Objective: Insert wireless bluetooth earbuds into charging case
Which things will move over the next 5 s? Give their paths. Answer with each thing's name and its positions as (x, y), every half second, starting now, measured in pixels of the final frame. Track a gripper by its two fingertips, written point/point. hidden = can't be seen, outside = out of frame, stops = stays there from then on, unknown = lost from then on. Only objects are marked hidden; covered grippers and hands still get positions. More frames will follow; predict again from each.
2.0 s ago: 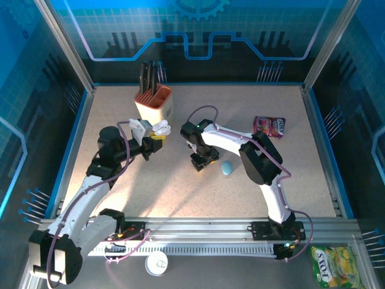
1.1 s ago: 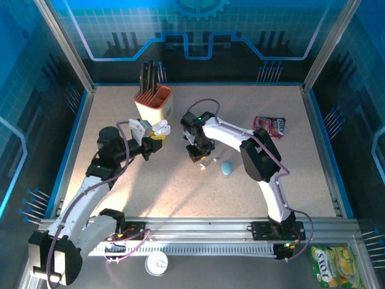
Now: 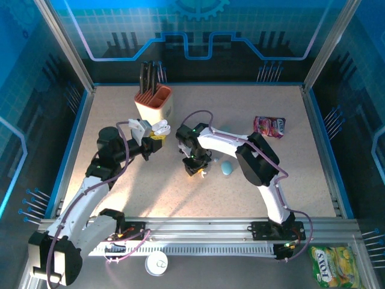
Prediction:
white charging case: (161, 128) (161, 128) (161, 129) (162, 129) (162, 129) (162, 129) (163, 130) (170, 132) (177, 134) (181, 135) (182, 135)
robot's left gripper: (162, 132)/(164, 135) (162, 132)/(164, 135) (162, 132)/(165, 135) (163, 133)/(165, 136) (163, 133)/(165, 136) (163, 133)/(165, 136) (163, 133)/(166, 136) (171, 136)/(174, 139) (181, 138)/(183, 141) stops
robot's right gripper: (193, 174)/(198, 172) (196, 165)/(204, 163) (200, 172)/(206, 169) (201, 172)/(206, 170) (201, 173)/(206, 171) (202, 175)/(206, 173) (205, 169)/(208, 168) (205, 135)/(209, 134) (198, 120)/(202, 117) (185, 121)/(188, 118) (180, 125)/(183, 122)

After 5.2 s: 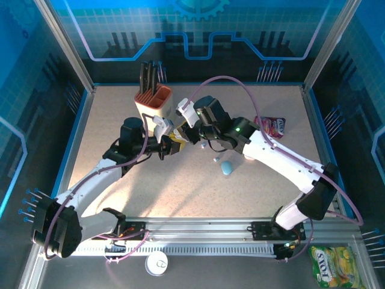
robot's right gripper: (180, 127)/(183, 124) (179, 131)/(182, 128) (177, 134)/(182, 130) (194, 120)/(202, 117) (192, 123)/(198, 120) (184, 129)/(191, 126) (183, 128)/(189, 125) (182, 130)/(186, 128) (183, 128)/(186, 127) (186, 127)/(189, 125) (185, 130)/(187, 126)

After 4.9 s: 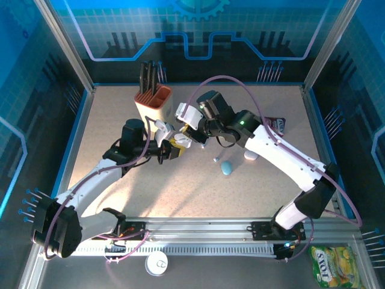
robot's right gripper: (185, 129)/(187, 125) (182, 135)/(183, 131) (183, 138)/(183, 133) (183, 140)/(182, 135) (182, 141)/(182, 136) (181, 143)/(180, 137) (181, 144)/(180, 135) (182, 148)/(182, 136) (192, 127)/(197, 118) (185, 119)/(191, 116) (187, 130)/(193, 127)

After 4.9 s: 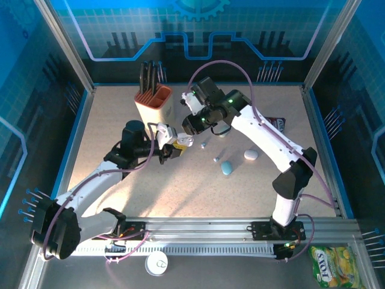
white charging case: (185, 140) (183, 141) (181, 144) (180, 148) hidden (180, 148) (180, 148) (180, 148) hidden hidden hidden
blue charging case: (227, 167) (227, 167) (227, 167) (227, 167) (227, 167) (227, 167) (227, 167) (227, 167) (227, 158) (227, 146) (227, 139)
robot's left gripper: (184, 141)/(186, 145) (184, 141)/(185, 144) (180, 147)/(182, 149) (178, 151)/(181, 151) (167, 149)/(183, 149) (162, 134)/(180, 140) (166, 137)/(182, 146) (164, 143)/(180, 153) (163, 144)/(180, 154) (178, 137)/(194, 149) (218, 126)/(230, 139)
robot's right gripper: (186, 128)/(191, 125) (199, 131)/(205, 128) (200, 143)/(211, 133) (202, 146)/(212, 137) (215, 144)/(229, 138) (222, 159)/(235, 155) (222, 166)/(234, 163) (218, 165)/(229, 162) (222, 168)/(229, 166) (223, 149)/(230, 149) (224, 128)/(228, 133)

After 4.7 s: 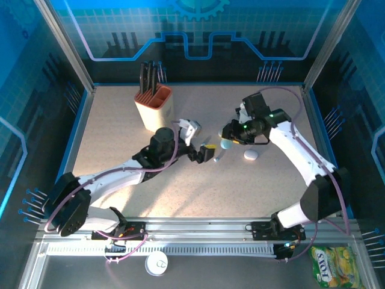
blue charging case: (227, 141) (227, 137) (227, 133) (227, 129) (226, 129) (225, 129) (224, 128) (223, 125) (222, 122) stops
robot's left gripper: (201, 129)/(215, 144) (220, 127)/(231, 138) (224, 130)/(227, 133) (218, 126)/(221, 129) (220, 125)/(220, 126) (224, 127)/(224, 128) (222, 125)/(222, 126) (217, 113)/(220, 120) (213, 113)/(220, 135) (217, 115)/(222, 129) (219, 115)/(223, 127)
robot's right gripper: (224, 136)/(230, 139) (225, 128)/(229, 133) (227, 126)/(230, 131) (231, 119)/(237, 127) (228, 123)/(231, 124) (226, 123)/(226, 123) (227, 124)/(226, 124) (227, 118)/(227, 119) (231, 111)/(230, 114) (226, 112)/(226, 115) (224, 116)/(224, 119)

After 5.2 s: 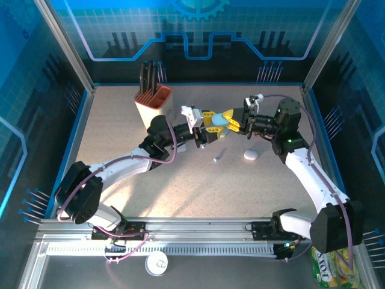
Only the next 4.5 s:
blue charging case: (221, 120) (221, 121) (215, 123) (214, 126) (213, 127) (211, 126) (209, 124) (207, 122) (204, 121) (202, 120)
robot's left gripper: (219, 116)/(223, 126) (220, 117)/(223, 125) (214, 120)/(216, 127) (214, 126)/(215, 133) (213, 126)/(215, 132) (213, 127)/(214, 134) (207, 122)/(208, 129) (207, 124)/(208, 130) (206, 123)/(207, 129) (202, 122)/(203, 129)
robot's right gripper: (224, 117)/(224, 119) (225, 113)/(224, 122) (231, 114)/(237, 115) (217, 131)/(229, 121) (218, 124)/(231, 115) (221, 116)/(236, 109) (221, 123)/(235, 116) (211, 114)/(224, 111) (224, 121)/(235, 119) (225, 140)/(233, 148)

